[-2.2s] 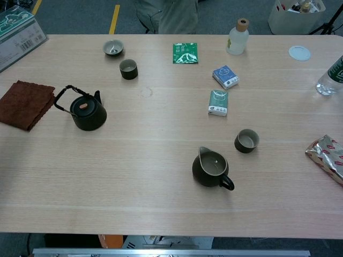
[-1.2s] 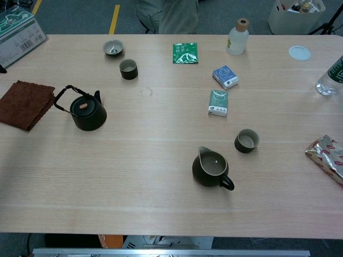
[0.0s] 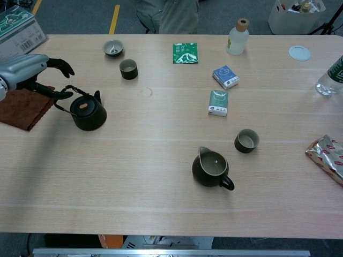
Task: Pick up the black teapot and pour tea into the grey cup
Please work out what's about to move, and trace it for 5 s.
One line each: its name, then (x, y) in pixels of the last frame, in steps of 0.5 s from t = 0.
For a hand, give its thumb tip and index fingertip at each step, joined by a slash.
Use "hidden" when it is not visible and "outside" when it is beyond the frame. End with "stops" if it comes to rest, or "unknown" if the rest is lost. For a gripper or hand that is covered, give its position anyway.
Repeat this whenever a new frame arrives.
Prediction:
black teapot: (86, 109) (86, 109) (86, 109) (86, 109) (90, 106) (94, 103) (94, 103) (94, 105) (96, 108) (96, 112) (96, 114)
left robot hand: (72, 94)/(69, 77) (73, 101)/(68, 87) (63, 105)/(67, 76) (59, 109)/(73, 69) (66, 102)/(80, 63) (68, 96)/(80, 62) (71, 97)/(76, 72) (84, 96)/(82, 81) (90, 97)/(87, 88) (87, 104)/(88, 91) (81, 111)/(91, 89)

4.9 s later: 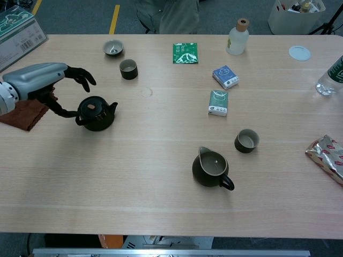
black teapot: (96, 114) (96, 114) (96, 114) (89, 115) stops
left robot hand: (78, 113)/(88, 91) (95, 101)/(99, 79) (104, 112)/(116, 73) (99, 114)/(111, 74) (87, 109)/(92, 88) (83, 117)/(80, 102) (86, 128)/(84, 115) (89, 130)/(87, 118) (92, 134)/(89, 122) (95, 136)/(89, 123) (93, 131)/(89, 119)

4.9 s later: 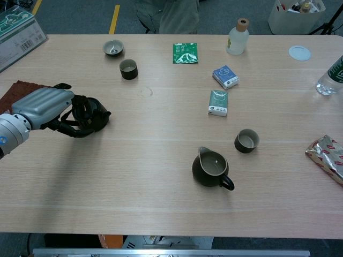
black teapot: (89, 115) (89, 115) (89, 115) (89, 115) (89, 117) (89, 119) (89, 120) (82, 126) (63, 110) (54, 105) (48, 102)
left robot hand: (93, 130)/(89, 119) (90, 134)/(87, 121) (89, 138)/(85, 124) (90, 142)/(83, 128) (91, 144)/(77, 134) (93, 140)/(73, 137) (98, 127)/(76, 128) (89, 105)/(70, 110) (73, 88)/(53, 94) (62, 84)/(44, 90) (56, 85)/(40, 88)

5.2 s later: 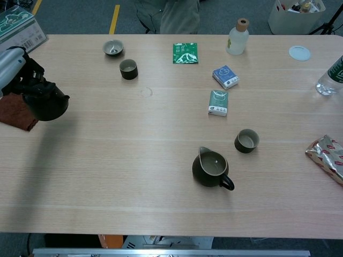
black teapot: (46, 100) (45, 99) (43, 102) (40, 105) (36, 106) (33, 108) (31, 109) stops
left robot hand: (54, 85)/(38, 87) (53, 83)/(36, 86) (51, 86)/(34, 88) (48, 88)/(31, 91) (44, 90)/(27, 93) (40, 91)/(24, 94) (38, 92)/(22, 96) stops
right robot hand: outside (316, 105)/(297, 82) (284, 132)/(262, 109) (268, 146)/(246, 123) (257, 150)/(236, 130) (253, 150)/(234, 133) (248, 148)/(232, 134) (246, 147)/(235, 136) (245, 146)/(238, 140) (244, 144)/(240, 140) (243, 142)/(241, 138)

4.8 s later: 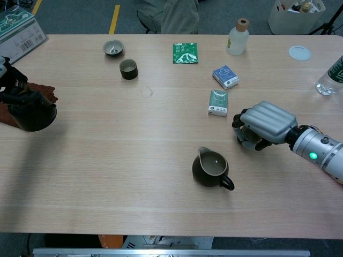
black teapot: (31, 110) (31, 110) (29, 108) (26, 105) (24, 102) (20, 102) (16, 104) (14, 107) (14, 108) (14, 108) (16, 106)
grey cup: (249, 135) (247, 133) (225, 127) (193, 118) (165, 114) (151, 116) (144, 119) (141, 120) (141, 121) (141, 119) (143, 116)
left robot hand: (39, 94)/(22, 97) (38, 93)/(21, 97) (36, 91)/(19, 94) (32, 87)/(16, 91) (30, 85)/(13, 89) (26, 84)/(9, 89) (21, 86)/(5, 91) (19, 88)/(3, 93) (19, 91)/(2, 96) (18, 90)/(2, 95) (21, 88)/(5, 92)
right robot hand: (244, 143)/(242, 139) (241, 141)/(239, 137) (219, 134)/(217, 129) (186, 125)/(185, 121) (156, 121)/(155, 117) (144, 122)/(143, 119) (137, 126)/(136, 123) (135, 127)/(133, 124) (133, 129)/(131, 125) (129, 127)/(126, 123) (135, 112)/(130, 108)

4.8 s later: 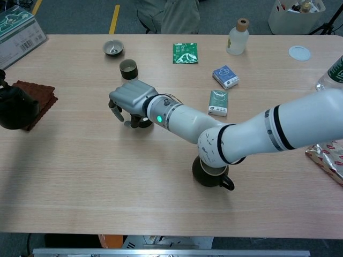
black teapot: (14, 107) (19, 104) (28, 104) (36, 100) (55, 97) (76, 96) (93, 93) (105, 91) (111, 91) (116, 94) (118, 95)
left robot hand: (19, 89)/(3, 94) (24, 86)/(8, 90) (34, 87)/(18, 90) (45, 85)/(29, 86) (67, 84)/(51, 84) (90, 85)/(75, 84) (110, 85)/(96, 84) (122, 85)/(109, 83) (130, 87)/(117, 85) (136, 92)/(123, 89) (138, 94)/(125, 91)
right robot hand: (126, 124)/(122, 120) (147, 95)/(143, 90) (233, 77)/(229, 71) (311, 66)/(308, 59) (337, 72)/(334, 53) outside outside outside outside outside outside

